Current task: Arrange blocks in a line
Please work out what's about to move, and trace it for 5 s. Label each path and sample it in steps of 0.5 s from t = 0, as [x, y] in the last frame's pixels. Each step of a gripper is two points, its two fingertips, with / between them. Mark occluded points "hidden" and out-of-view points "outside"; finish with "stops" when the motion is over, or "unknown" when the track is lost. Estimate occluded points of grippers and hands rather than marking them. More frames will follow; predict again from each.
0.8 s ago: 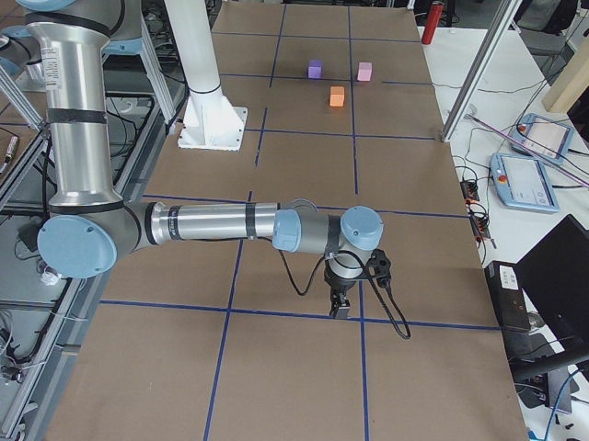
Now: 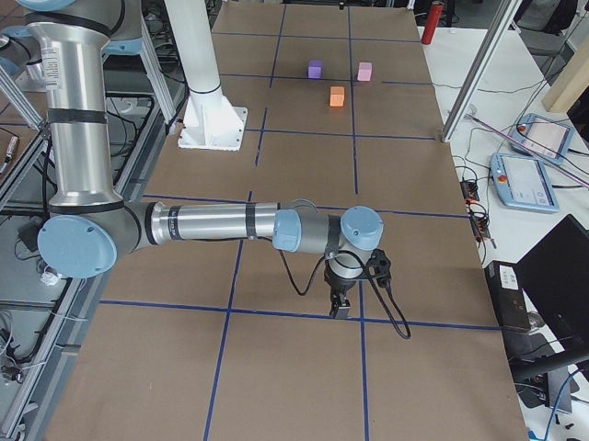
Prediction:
orange block: [337, 96] [337, 96] [337, 96] [337, 96] [337, 94] [339, 88] [340, 82] [342, 75] [342, 67] stops
right gripper: [341, 9]/[341, 6] [349, 47]/[349, 43] [344, 71]/[344, 66] [341, 86]/[341, 81] [340, 92]/[340, 88] [339, 88]/[340, 83] [338, 85]/[339, 79] [338, 79]/[339, 73] [339, 71]/[340, 65] [342, 66]/[342, 60] [345, 63]/[345, 58]

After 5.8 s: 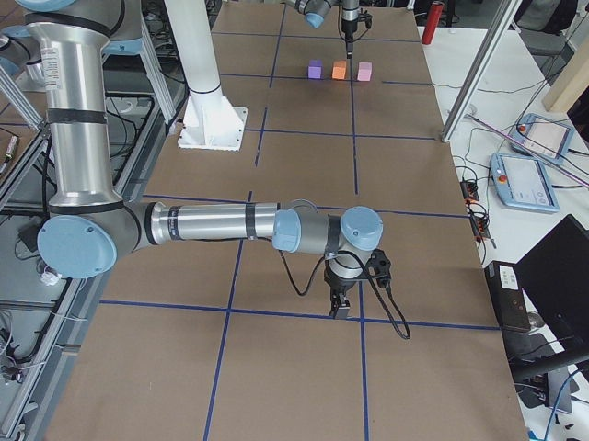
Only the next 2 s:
right gripper: [350, 59]/[350, 54] [348, 51]/[348, 47] [347, 44]/[347, 40] [345, 37]/[345, 33] outside

